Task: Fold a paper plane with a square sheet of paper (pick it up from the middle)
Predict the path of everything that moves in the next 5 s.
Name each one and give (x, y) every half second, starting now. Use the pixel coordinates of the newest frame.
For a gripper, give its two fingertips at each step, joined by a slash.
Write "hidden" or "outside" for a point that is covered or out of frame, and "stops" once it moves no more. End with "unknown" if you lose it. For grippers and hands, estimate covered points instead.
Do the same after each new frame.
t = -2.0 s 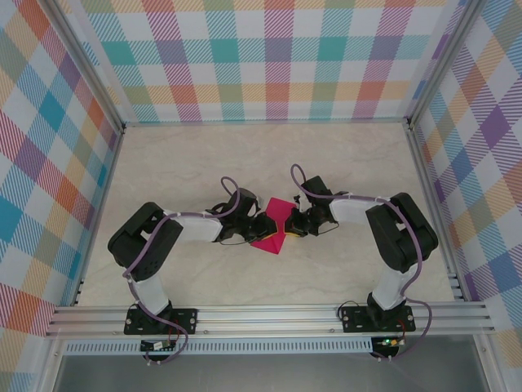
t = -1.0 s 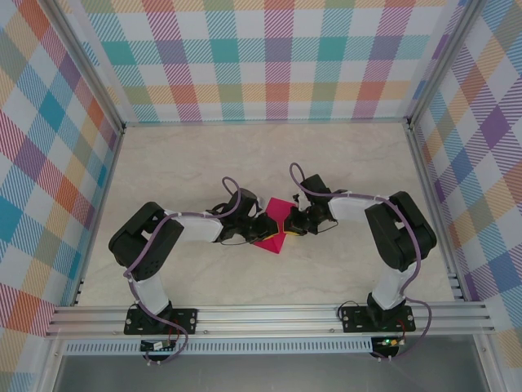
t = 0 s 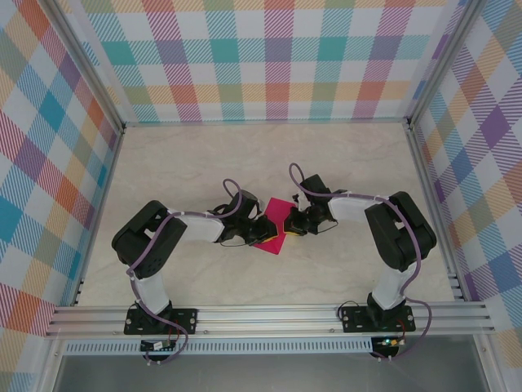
robot's left gripper: (276, 236)/(278, 235) (275, 237)/(276, 236) (274, 237)/(275, 237) (273, 237)/(274, 237) (274, 237)/(274, 237) (275, 231)/(276, 230) (271, 232)/(271, 232) (271, 224)/(272, 224) (266, 224)/(267, 223) (261, 216)/(262, 216) (269, 224)/(270, 223)

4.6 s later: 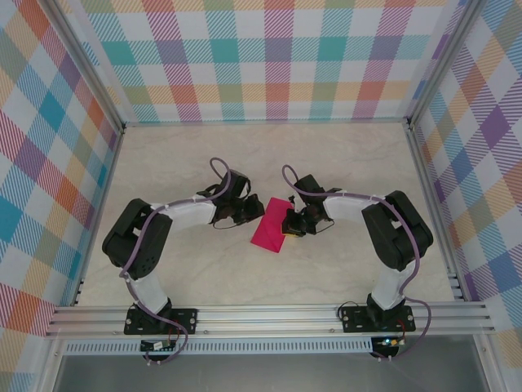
robot's left gripper: (263, 214)/(264, 214) (268, 226)/(269, 225) stops
robot's right gripper: (284, 233)/(286, 234) (284, 233)/(286, 234) (283, 231)/(285, 232) (269, 238)/(270, 238) (272, 244)/(274, 244) (274, 246)/(275, 247) (275, 248)/(277, 248) (272, 245)/(274, 246) (272, 248)/(273, 248) (278, 256)/(280, 256) (272, 240)/(274, 240)

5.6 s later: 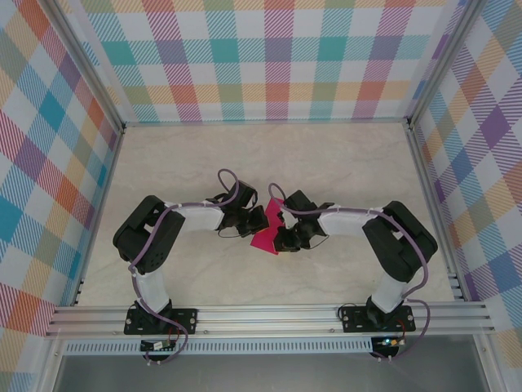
robot's left gripper: (267, 227)/(267, 227) (267, 227)/(267, 227) (268, 228)/(269, 227) (272, 237)/(272, 237) (270, 235)/(271, 234) (266, 226)/(267, 225) (257, 215)/(258, 215) (248, 212)/(254, 208) (253, 226)/(261, 221) (259, 226)/(267, 220) (265, 229)/(272, 224)
robot's right gripper: (276, 251)/(277, 251) (275, 244)/(277, 244) (276, 245)/(277, 245) (276, 246)/(277, 246) (276, 246)/(277, 246) (277, 247)/(277, 247) (276, 246)/(277, 246) (275, 238)/(280, 239) (280, 224)/(293, 225) (280, 228)/(284, 229) (286, 231)/(287, 231)

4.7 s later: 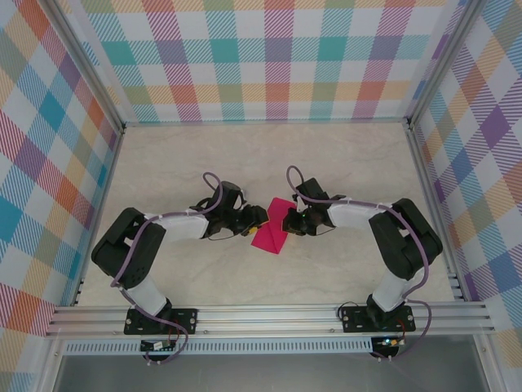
red folded paper: (276, 225) (276, 225) (276, 225) (274, 222) (268, 204) (237, 194) (228, 205) (234, 211) (245, 210) (254, 211) (255, 212)
robot's left gripper: (261, 226)/(269, 220) (267, 233)/(274, 229) (273, 229)/(278, 227) (273, 229)/(277, 227) (268, 223)/(269, 223) (236, 189)/(236, 189) (237, 206)/(238, 206) (254, 216)/(257, 217) (256, 220)/(263, 223) (268, 205)/(282, 206) (223, 223)/(229, 220)
robot's right gripper: (284, 229)/(286, 230) (286, 231)/(287, 231) (286, 231)/(287, 231) (284, 229)/(288, 231) (295, 214)/(314, 219) (314, 207)/(342, 215) (325, 208)/(353, 220) (329, 210)/(356, 224) (329, 210)/(356, 224) (314, 210)/(336, 221) (248, 200)/(257, 203)

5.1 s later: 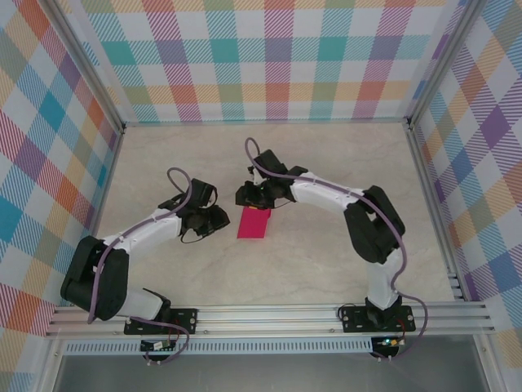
red folded paper: (255, 212) (260, 218) (265, 224) (268, 229) stops
robot's left gripper: (220, 225)/(226, 222) (222, 223)/(227, 220) (236, 224)/(240, 222) (257, 240)/(258, 240) (260, 247)/(260, 247) (259, 252)/(259, 252) (254, 261)/(254, 261) (256, 232)/(256, 232) stops
robot's right gripper: (239, 202)/(247, 204) (243, 217)/(252, 218) (257, 234)/(265, 234) (264, 233)/(268, 234) (261, 236)/(264, 237) (262, 238)/(265, 239) (262, 238)/(264, 239) (266, 222)/(278, 227) (280, 235)/(295, 243) (277, 240)/(290, 248) (274, 245)/(285, 252)

